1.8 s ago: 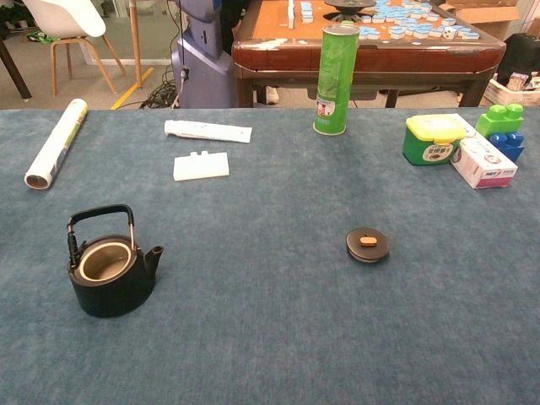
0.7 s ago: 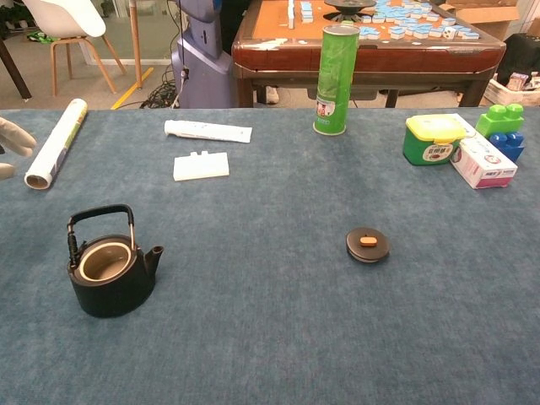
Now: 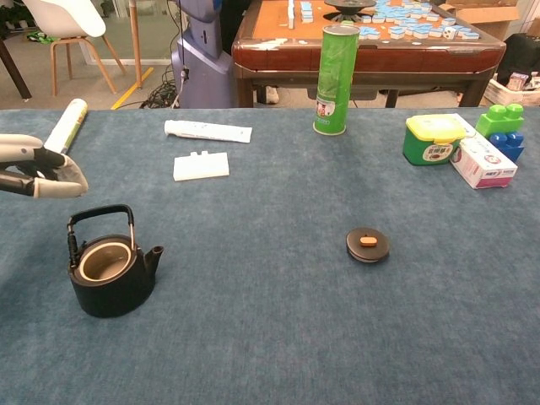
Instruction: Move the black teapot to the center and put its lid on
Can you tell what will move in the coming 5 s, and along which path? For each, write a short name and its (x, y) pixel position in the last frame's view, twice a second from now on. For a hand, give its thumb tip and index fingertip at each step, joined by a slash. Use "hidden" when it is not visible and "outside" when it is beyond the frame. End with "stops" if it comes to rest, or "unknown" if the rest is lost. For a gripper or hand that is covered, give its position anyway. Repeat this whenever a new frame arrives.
black teapot: (112, 270) (112, 270) (112, 270) (114, 272) (111, 264) (92, 241) (105, 219) (146, 204) (194, 201) (236, 211) (257, 217)
left robot hand: (80, 191)/(85, 188) (99, 206)/(97, 201) (108, 224)/(100, 208) (98, 240)/(111, 220) (98, 227)/(106, 213) (90, 220)/(95, 205) (105, 188)/(111, 176) (154, 176)/(158, 165) (202, 173)/(204, 164) (239, 182)/(239, 175) (261, 188)/(259, 181)

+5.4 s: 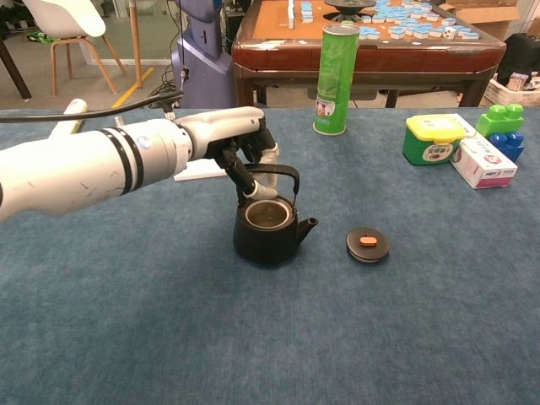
black teapot: (268, 223) (261, 224) (261, 223) (259, 220) (252, 214) stops
left robot hand: (275, 194)/(272, 186) (269, 200)/(269, 184) (260, 193)/(280, 148) (244, 179)/(259, 136) (238, 180)/(253, 136) (229, 173)/(245, 121) (142, 162)/(158, 100) (10, 156)/(27, 83) outside outside outside
right robot hand: outside outside outside outside outside outside outside outside (516, 206)/(471, 154) (456, 247)/(406, 199) (412, 253)/(371, 211)

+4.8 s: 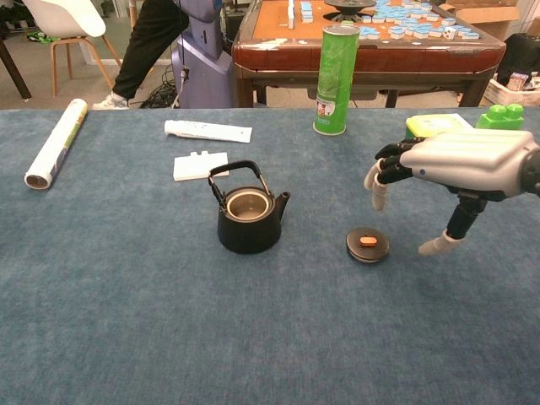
round black lid with orange knob: (368, 245) (368, 245) (368, 245) (368, 245) (368, 246) (347, 222) (305, 188) (267, 182) (250, 189) (247, 193) (246, 191)
right robot hand: (421, 251)/(378, 208) (398, 256)/(360, 215) (389, 260)/(353, 219) (387, 264)/(354, 227) (379, 266)/(351, 231) (356, 242)/(331, 207) (313, 207)/(290, 172) (276, 201)/(254, 167) (260, 207)/(237, 174) (257, 212)/(235, 178) (256, 207)/(233, 177)

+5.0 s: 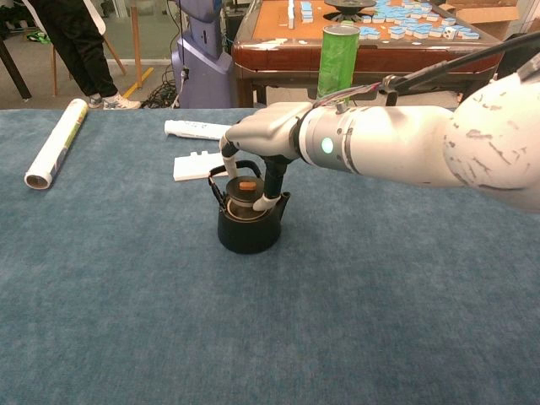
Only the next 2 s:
round black lid with orange knob: (246, 191) (245, 198) (248, 204) stops
right robot hand: (256, 207)/(233, 177) (255, 203)/(228, 171) (273, 192)/(242, 155) (383, 164)/(350, 119) outside

